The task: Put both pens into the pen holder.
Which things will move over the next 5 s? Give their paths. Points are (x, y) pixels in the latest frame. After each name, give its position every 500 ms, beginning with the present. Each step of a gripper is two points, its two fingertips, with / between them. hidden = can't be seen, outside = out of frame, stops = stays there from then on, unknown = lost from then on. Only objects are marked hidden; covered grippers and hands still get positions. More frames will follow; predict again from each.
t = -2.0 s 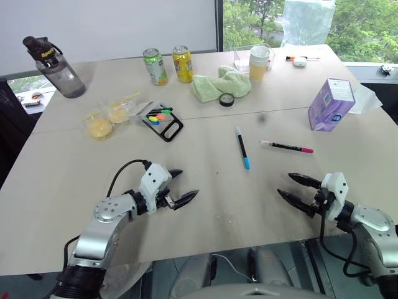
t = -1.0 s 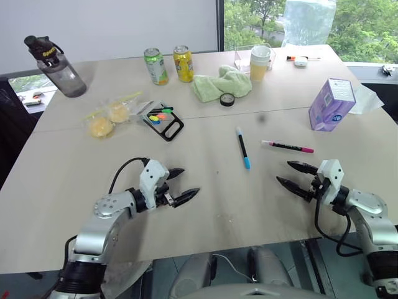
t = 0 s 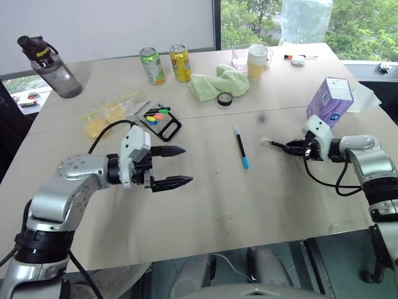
black pen with pink cap: (286, 147) (264, 142) (242, 136) (225, 133) (197, 122) (176, 117) (167, 114) (158, 112) hidden hidden hidden
left gripper: (186, 151)/(193, 178) (202, 140)/(208, 158) (218, 130)/(222, 139) (231, 121)/(234, 123) (209, 113)/(211, 118) (186, 107)/(189, 115) (171, 95)/(175, 111) (155, 83)/(160, 107) (139, 79)/(147, 105) (145, 86)/(155, 111) (173, 111)/(191, 131)
right gripper: (285, 144)/(282, 149) (265, 141)/(259, 150) (245, 138)/(237, 152) (234, 143)/(225, 159) (267, 140)/(255, 155) (279, 136)/(267, 151) (277, 134)/(265, 149) (275, 131)/(264, 147) (272, 132)/(261, 149) (269, 139)/(257, 154) (247, 143)/(233, 155)

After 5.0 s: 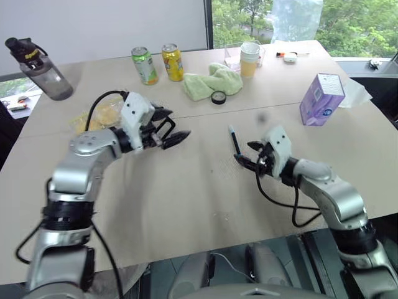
black pen with blue cap: (236, 146) (236, 146) (238, 144) (223, 115) (213, 107) (199, 107) (185, 107) (165, 100) (161, 102) (156, 104) hidden
clear pen holder with black handle: (148, 120) (148, 120) (148, 120) (146, 120) (146, 120) (147, 120) (148, 120) (149, 111) stops
left gripper: (173, 111)/(191, 131) (165, 144)/(175, 168) (169, 133)/(180, 154) (202, 111)/(215, 119) (209, 101)/(213, 103) (202, 93)/(206, 95) (195, 85)/(199, 87) (184, 89)/(187, 95) (181, 91)/(184, 97) (177, 95)/(180, 101) (162, 86)/(172, 102)
right gripper: (247, 143)/(233, 155) (236, 141)/(228, 154) (241, 145)/(238, 149) (230, 121)/(227, 125) (227, 115)/(222, 120) (237, 116)/(228, 125) (248, 117)/(233, 130) (253, 121)/(242, 136) (253, 119)/(242, 134) stops

